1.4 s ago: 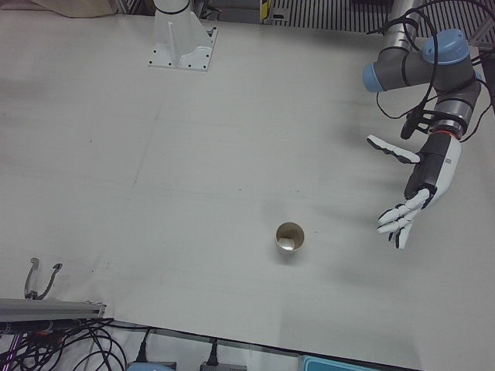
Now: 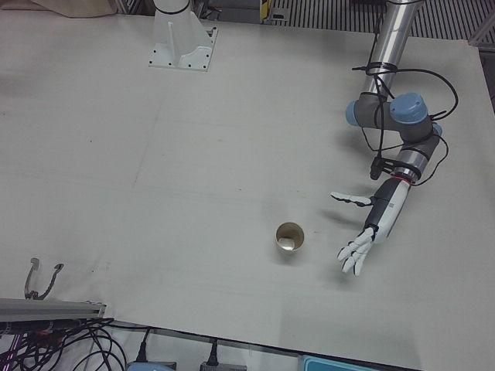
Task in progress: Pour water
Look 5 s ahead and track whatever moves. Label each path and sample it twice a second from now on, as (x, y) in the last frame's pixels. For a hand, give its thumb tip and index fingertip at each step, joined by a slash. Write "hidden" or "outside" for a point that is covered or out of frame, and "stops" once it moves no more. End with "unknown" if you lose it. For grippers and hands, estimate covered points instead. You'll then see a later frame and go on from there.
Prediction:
beige metallic cup: (289, 238) (288, 239) (286, 239) (284, 240) (284, 235) (284, 229) (284, 224) (280, 217) (283, 215) (289, 214) (294, 212)
right white five-fingered robot hand: (331, 194)/(339, 258) (313, 201)/(316, 257) (294, 208)/(293, 257) (276, 214)/(270, 256) (273, 214)/(269, 249) (270, 213)/(270, 242) (268, 211)/(271, 235) (264, 205)/(267, 228) (267, 204)/(270, 226) (272, 202)/(276, 224) (278, 201)/(282, 223)

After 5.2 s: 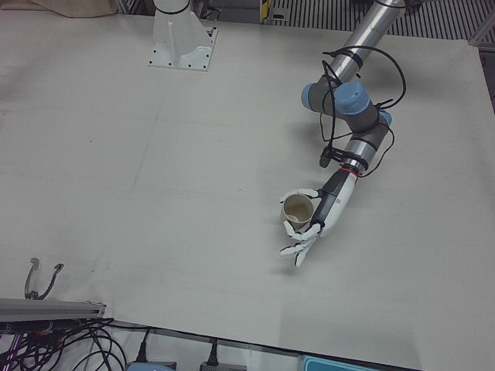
beige metallic cup: (297, 211) (243, 199) (189, 186) (149, 172) (116, 155) (88, 140) (73, 127) (72, 122) (99, 130) (158, 146) (219, 165)
right white five-fingered robot hand: (280, 200)/(285, 222) (232, 185)/(228, 208) (183, 170)/(172, 195) (147, 154)/(131, 179) (117, 139)/(99, 161) (91, 124)/(70, 144) (76, 111)/(51, 131) (75, 105)/(49, 125) (101, 113)/(77, 134) (158, 129)/(138, 152) (217, 147)/(202, 171)

